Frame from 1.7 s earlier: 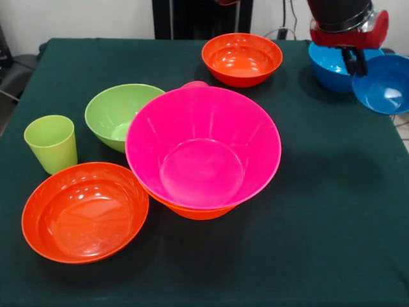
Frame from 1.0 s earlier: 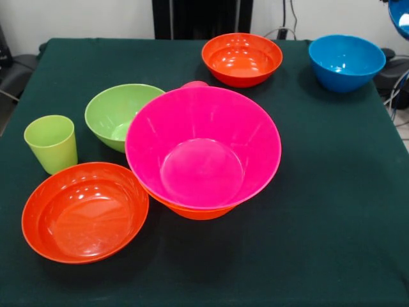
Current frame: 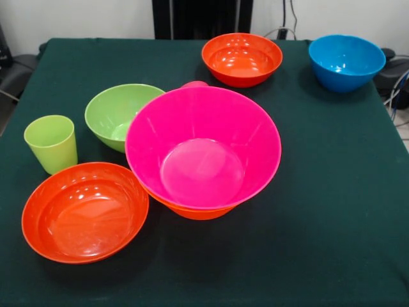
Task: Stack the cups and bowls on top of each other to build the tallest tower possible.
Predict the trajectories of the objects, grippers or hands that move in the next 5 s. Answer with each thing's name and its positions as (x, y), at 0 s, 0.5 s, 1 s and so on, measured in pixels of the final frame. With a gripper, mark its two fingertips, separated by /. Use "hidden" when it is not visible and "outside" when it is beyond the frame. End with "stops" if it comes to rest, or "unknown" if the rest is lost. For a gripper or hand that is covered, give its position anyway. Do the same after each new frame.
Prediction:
dark blue bowl: hidden hidden (342, 18) (325, 71) (300, 104) (263, 123) (236, 124) (210, 127) (201, 132) (203, 134) (202, 151)
gripper: outside outside outside (276, 60)/(276, 60) (249, 107)/(249, 107) (215, 125)/(215, 125) (190, 127)/(190, 127) (171, 132)/(171, 132) (163, 144)/(163, 144) (165, 146)/(165, 146) (169, 150)/(167, 151)

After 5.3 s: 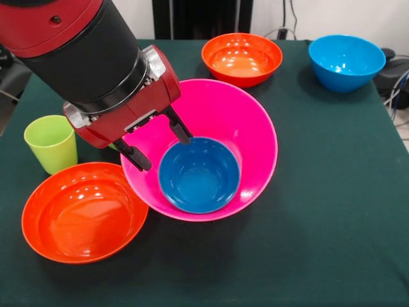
gripper: (186, 142)/(156, 162) (187, 141)/(157, 161) (191, 135)/(161, 156) (173, 59)/(145, 81) outside outside outside outside outside (238, 24)/(220, 19) (233, 51)/(218, 45)

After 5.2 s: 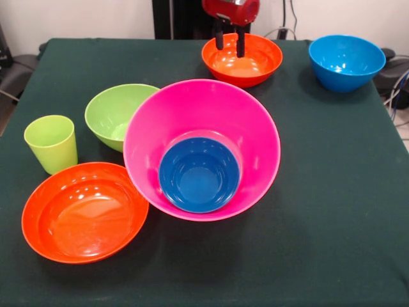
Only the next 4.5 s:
gripper: (239, 56)/(224, 50) (246, 54)/(231, 48) (269, 45)/(253, 40) (286, 38)/(269, 33) (289, 40)/(273, 33) (293, 53)/(282, 42) (265, 75)/(257, 64) (242, 82)/(237, 75) (228, 80)/(228, 80) (223, 88)/(215, 76)

